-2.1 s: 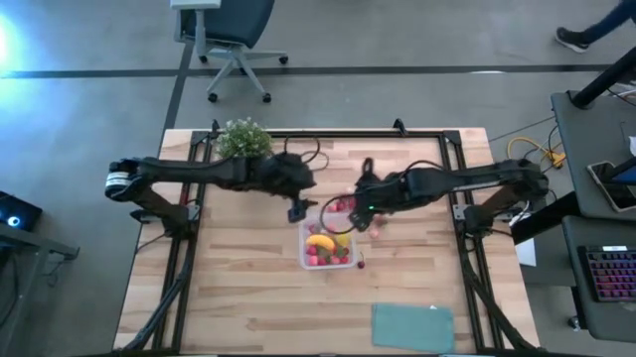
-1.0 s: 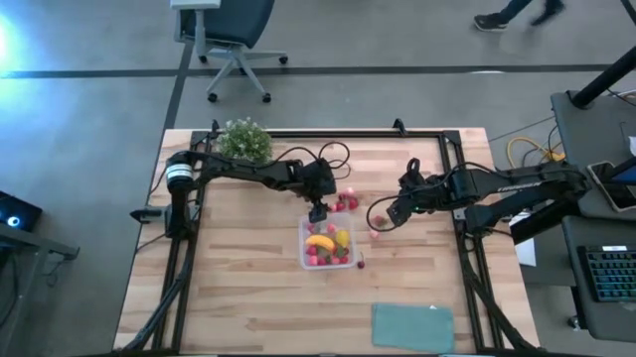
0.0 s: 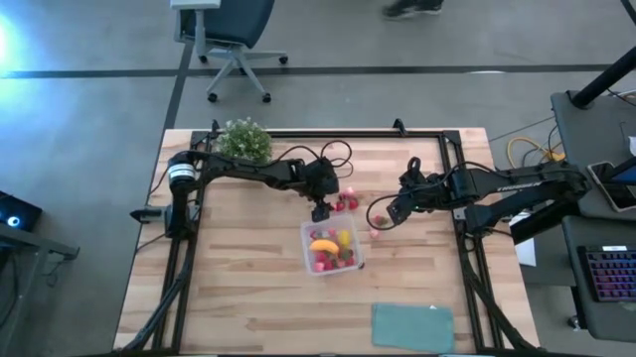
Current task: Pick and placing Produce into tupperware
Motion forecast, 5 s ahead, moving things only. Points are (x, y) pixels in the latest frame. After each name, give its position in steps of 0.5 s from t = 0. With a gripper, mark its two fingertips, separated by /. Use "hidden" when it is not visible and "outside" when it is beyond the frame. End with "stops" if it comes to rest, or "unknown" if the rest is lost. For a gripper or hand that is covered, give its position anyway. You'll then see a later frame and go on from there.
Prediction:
robot's left gripper: (334, 194)/(335, 208) (331, 196)/(330, 211) (334, 204)/(333, 218) (333, 210)/(332, 223) (334, 198)/(334, 212) (334, 200)/(334, 214) (334, 200)/(334, 212) stops

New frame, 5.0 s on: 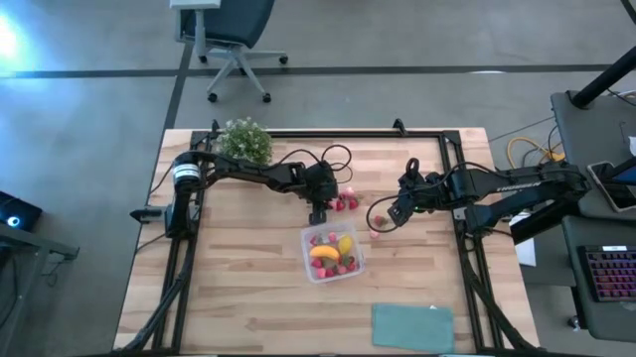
red strawberry: (333, 204) (322, 223) (324, 235) (329, 241) stops
red strawberry with green leaves: (379, 220) (379, 220) (379, 220) (379, 220) hidden hidden hidden (366, 179) (362, 181) hidden hidden
robot's left gripper: (333, 203)/(333, 207) (325, 216)/(324, 221) (326, 240)/(326, 250) (317, 236)/(318, 246) (305, 229)/(306, 240) (296, 228)/(297, 239) (296, 225)/(298, 236) stops
robot's right gripper: (394, 204)/(405, 195) (394, 204)/(405, 195) (396, 214)/(405, 204) (392, 230)/(400, 221) (375, 226)/(388, 217) (372, 225)/(381, 218) (379, 223)/(384, 219) (380, 219)/(383, 216) (371, 184)/(381, 177) (362, 186)/(372, 175) (363, 183)/(370, 174)

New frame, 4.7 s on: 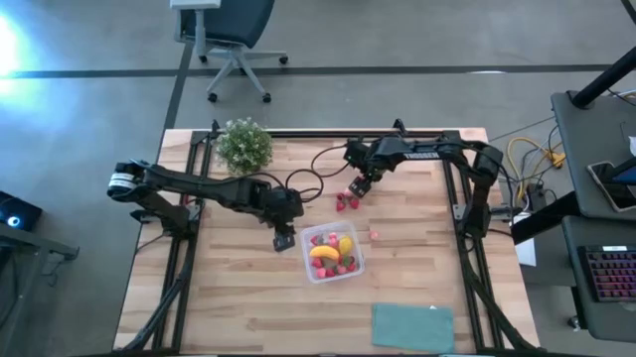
robot's left gripper: (294, 221)/(296, 232) (293, 221)/(296, 232) (293, 220)/(296, 231) (293, 220)/(296, 230) (285, 213)/(287, 224) (265, 209)/(267, 219) (266, 211)/(268, 221) stops
robot's right gripper: (363, 186)/(372, 176) (363, 184)/(369, 176) (363, 182)/(367, 177) (358, 185)/(363, 179) (354, 214)/(359, 207) (342, 249)/(348, 243) (348, 252)/(359, 238) (374, 270)/(384, 255) (359, 264)/(365, 252) (362, 272)/(370, 261) (356, 268)/(367, 261)

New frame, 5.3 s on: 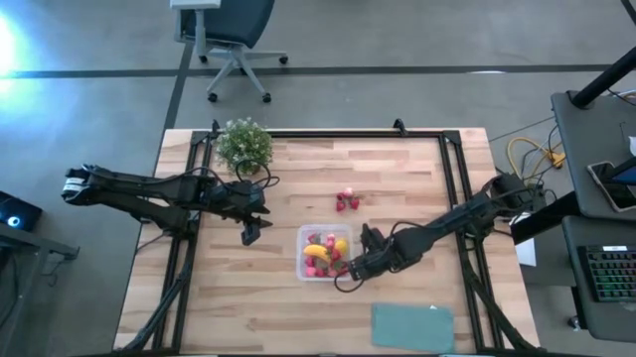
robot's right gripper: (360, 266)/(372, 261) (355, 270)/(367, 263) (356, 272)/(366, 263) (358, 268)/(368, 259) (357, 267)/(363, 261) (358, 265)/(361, 262) (345, 251)/(349, 247) (328, 248)/(336, 241) (365, 239)/(377, 231) stops

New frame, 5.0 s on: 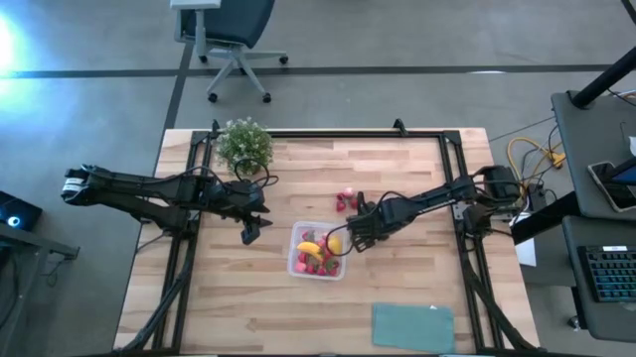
robot's left gripper: (270, 211)/(273, 221) (270, 211)/(273, 221) (270, 211)/(273, 221) (270, 210)/(273, 220) (271, 207)/(273, 217) (283, 201)/(285, 212) (327, 184)/(328, 194) (339, 182)/(341, 192) (339, 186)/(339, 195) (342, 189)/(342, 198) (344, 189)/(344, 198)
robot's right gripper: (369, 238)/(380, 231) (369, 236)/(377, 231) (369, 236)/(375, 232) (370, 237)/(374, 234) (342, 233)/(347, 230) (322, 238)/(333, 230) (380, 216)/(394, 206) (408, 206)/(422, 199) stops

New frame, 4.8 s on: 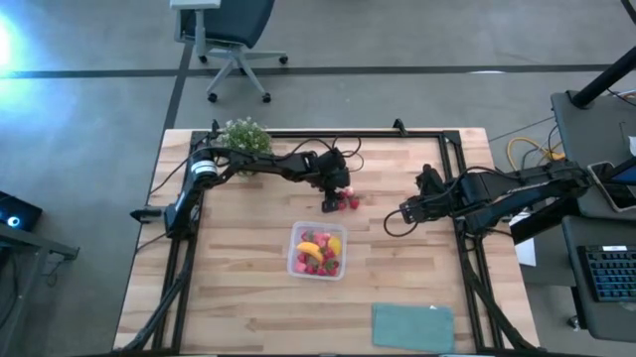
red strawberry: (342, 197) (342, 197) (339, 193) (331, 199) (326, 215) hidden (313, 264) stops
robot's left gripper: (345, 188)/(345, 197) (344, 191)/(344, 197) (341, 192)/(341, 197) (335, 184)/(335, 190) (326, 238)/(327, 244) (317, 235)/(321, 247) (308, 213)/(313, 225) (295, 202)/(301, 214) stops
robot's right gripper: (409, 202)/(423, 195) (409, 202)/(423, 195) (409, 202)/(423, 195) (409, 202)/(423, 196) (409, 207)/(422, 200) (390, 212)/(401, 203) (362, 206)/(372, 198) (350, 206)/(360, 196) (350, 205)/(357, 198) (352, 204)/(356, 199) (344, 225)/(348, 219)

